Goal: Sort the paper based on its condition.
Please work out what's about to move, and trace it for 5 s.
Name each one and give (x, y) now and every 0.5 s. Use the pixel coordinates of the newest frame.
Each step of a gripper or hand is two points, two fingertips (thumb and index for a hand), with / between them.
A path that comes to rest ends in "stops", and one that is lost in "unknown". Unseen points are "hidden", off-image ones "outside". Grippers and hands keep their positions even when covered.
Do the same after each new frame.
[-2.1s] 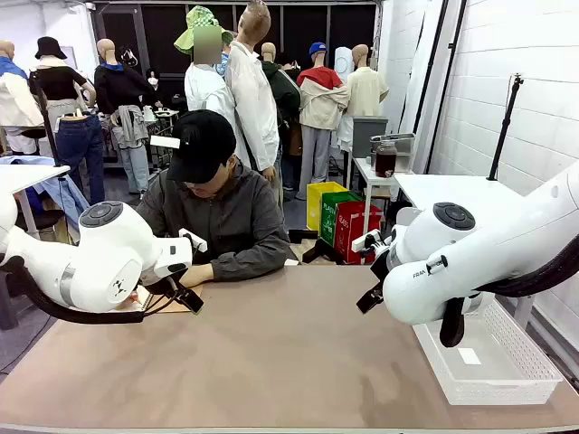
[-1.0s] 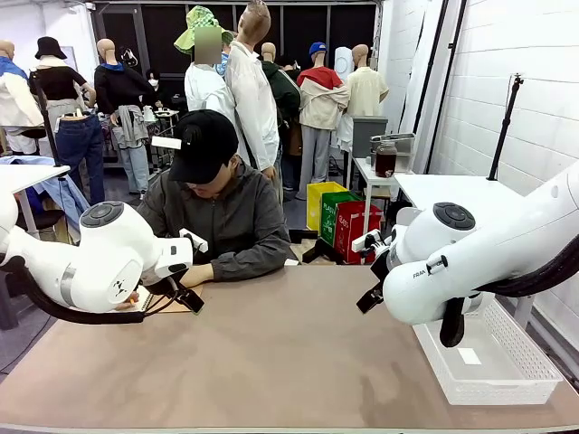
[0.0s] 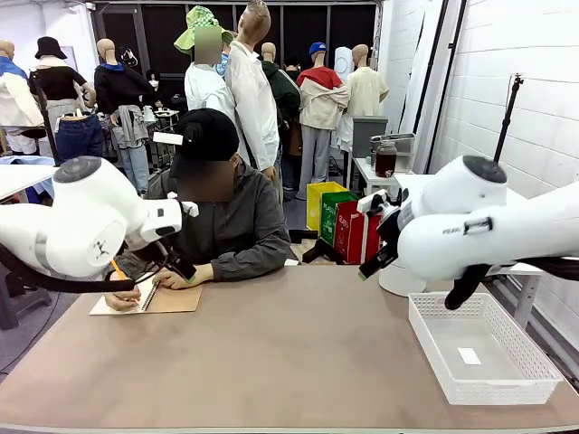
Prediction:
hand on the right: (157, 278)/(155, 283) (157, 277)/(154, 283) (151, 287)/(143, 298) (150, 288)/(142, 300) (149, 288)/(142, 301) (149, 289)/(141, 301) stops
robot's left gripper: (192, 279)/(165, 264) (184, 256)/(156, 242) (181, 251)/(153, 236) (175, 234)/(146, 219) stops
robot's right gripper: (388, 259)/(363, 275) (394, 238)/(370, 254) (395, 229)/(371, 246) (395, 211)/(372, 227) stops

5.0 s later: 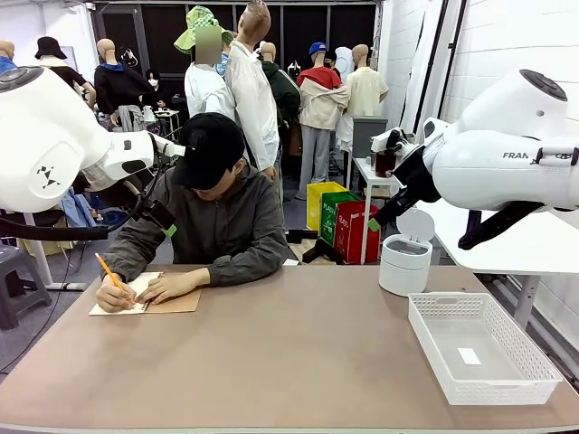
orange pencil: (115, 279) (116, 279) (114, 279) (113, 279) (110, 279) (98, 279) (108, 277) stops
hand on the left: (134, 297)/(130, 306) (134, 297)/(130, 306) (133, 297)/(129, 306) (132, 297)/(128, 306) (130, 296)/(125, 305) (120, 294)/(117, 301) (123, 293)/(120, 302) stops

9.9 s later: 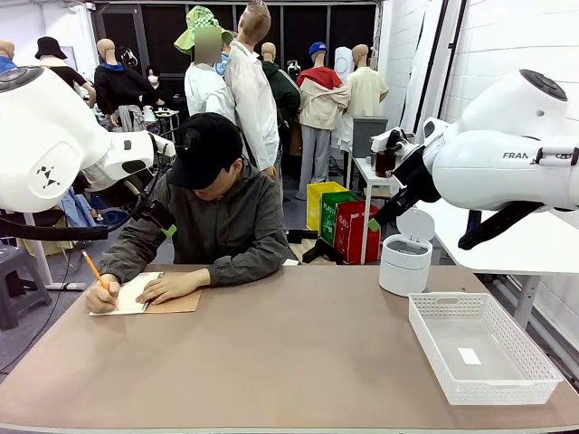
orange pencil: (100, 280) (100, 280) (100, 279) (99, 280) (97, 280) (95, 280) (94, 280) (92, 280) stops
hand on the left: (117, 295)/(114, 305) (116, 295)/(113, 304) (116, 295)/(113, 304) (115, 295)/(112, 304) (113, 296)/(110, 304) (111, 296)/(108, 305) (110, 297)/(107, 305) (108, 296)/(106, 304) stops

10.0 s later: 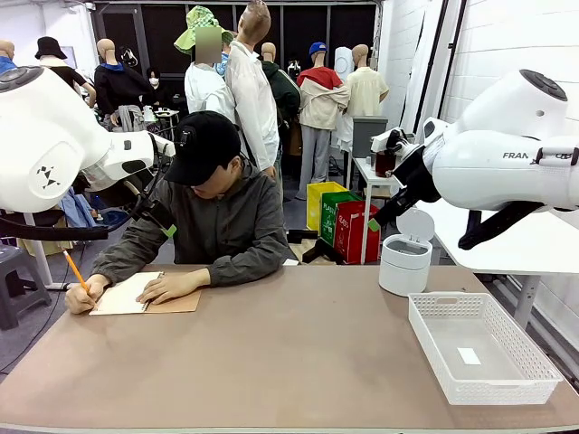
orange pencil: (81, 279) (81, 279) (80, 279) (80, 279) (78, 277) (145, 283) (211, 300) (214, 303) stops
hand on the left: (96, 296)/(92, 304) (95, 296)/(91, 305) (94, 296)/(90, 305) (94, 296)/(90, 305) (86, 296)/(79, 300) (128, 286)/(137, 288) (138, 303)/(133, 314) (137, 302)/(134, 312) (137, 299)/(136, 309) stops
hand on the right: (147, 289)/(136, 301) (147, 289)/(136, 301) (147, 289)/(136, 301) (147, 289)/(136, 301) (147, 289)/(136, 301) (155, 279)/(155, 287) (210, 293)/(205, 302) (213, 295)/(208, 305) (207, 289)/(202, 298) (186, 289)/(180, 300) (158, 297)/(151, 311)

